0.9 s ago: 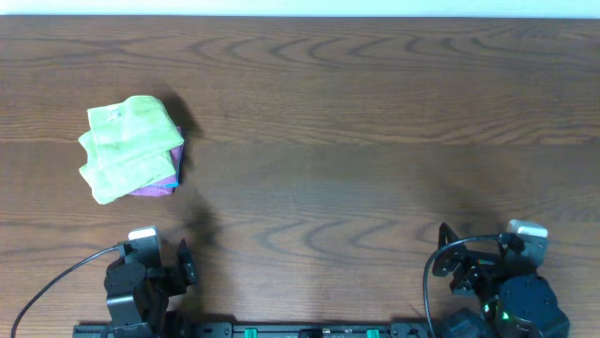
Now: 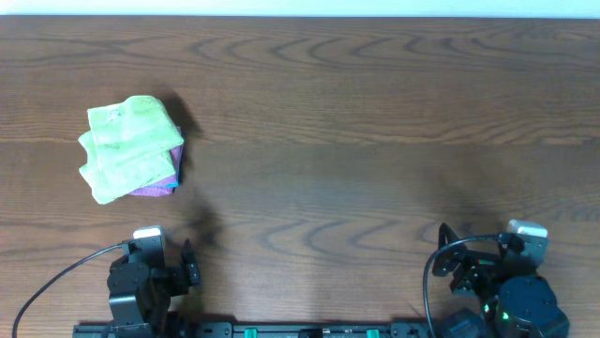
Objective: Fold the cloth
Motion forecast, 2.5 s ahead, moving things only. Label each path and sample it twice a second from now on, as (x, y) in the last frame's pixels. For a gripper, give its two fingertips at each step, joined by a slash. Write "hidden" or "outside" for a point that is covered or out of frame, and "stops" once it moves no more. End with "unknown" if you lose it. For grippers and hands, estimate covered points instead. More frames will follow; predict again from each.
robot's right gripper: (442, 225)/(496, 234) (436, 214)/(488, 221) (414, 227)/(463, 220) (416, 234)/(465, 227) stops

